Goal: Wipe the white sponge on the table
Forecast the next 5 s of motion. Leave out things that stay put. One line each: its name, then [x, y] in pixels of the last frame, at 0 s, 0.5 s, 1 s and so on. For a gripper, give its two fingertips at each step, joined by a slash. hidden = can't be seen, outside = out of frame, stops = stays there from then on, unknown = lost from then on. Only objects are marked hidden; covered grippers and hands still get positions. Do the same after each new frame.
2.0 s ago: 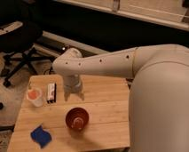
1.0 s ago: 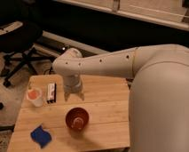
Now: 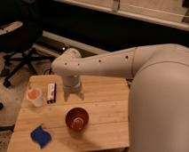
robot's right gripper: [66, 100]/[84, 97] [51, 108]/[70, 101] [29, 130]/[50, 117] [22, 141]/[40, 123] [26, 142]/[43, 125] [28, 140]/[45, 125] [29, 142]/[45, 127] [30, 142]/[45, 127] [30, 143]/[45, 127] stops

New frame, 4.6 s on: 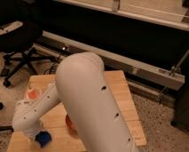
blue sponge: [41, 137] [41, 137] [41, 138] [40, 137] [39, 136] [34, 132] [30, 129] [33, 124] [40, 121] [48, 118] [53, 122]
robot's right gripper: [29, 144]/[45, 128] [30, 144]/[45, 128] [30, 143]/[44, 129] [30, 142]/[44, 128] [28, 140]/[42, 126] [22, 137]/[36, 123] [22, 133]/[31, 123] [24, 127]/[33, 118] [33, 123]/[42, 114] [42, 119]/[50, 112] [47, 123]/[55, 116]

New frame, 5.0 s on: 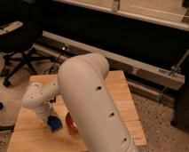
blue sponge: [53, 122] [50, 132] [46, 141] [40, 143] [33, 143] [26, 143] [24, 141] [25, 137] [26, 130] [31, 125] [38, 122]
robot's right gripper: [47, 123]/[55, 116] [48, 133]/[56, 124] [40, 146]/[47, 135] outside/[37, 139] outside/[27, 140] [15, 150]/[23, 138] [13, 147]/[21, 135] [14, 142]/[23, 131] [16, 135]/[25, 124] [24, 127]/[32, 118] [34, 123]/[42, 115]

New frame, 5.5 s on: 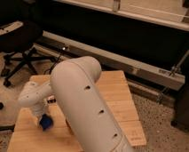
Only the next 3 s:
blue sponge: [45, 121] [49, 123] [54, 125] [57, 128] [58, 131] [55, 135] [51, 137]
robot's right gripper: [43, 121]/[51, 113] [47, 122]/[55, 114] [49, 125]/[57, 117] [50, 132]/[58, 123] [50, 136]/[56, 129] [46, 141]/[51, 135] [40, 145]/[44, 139]

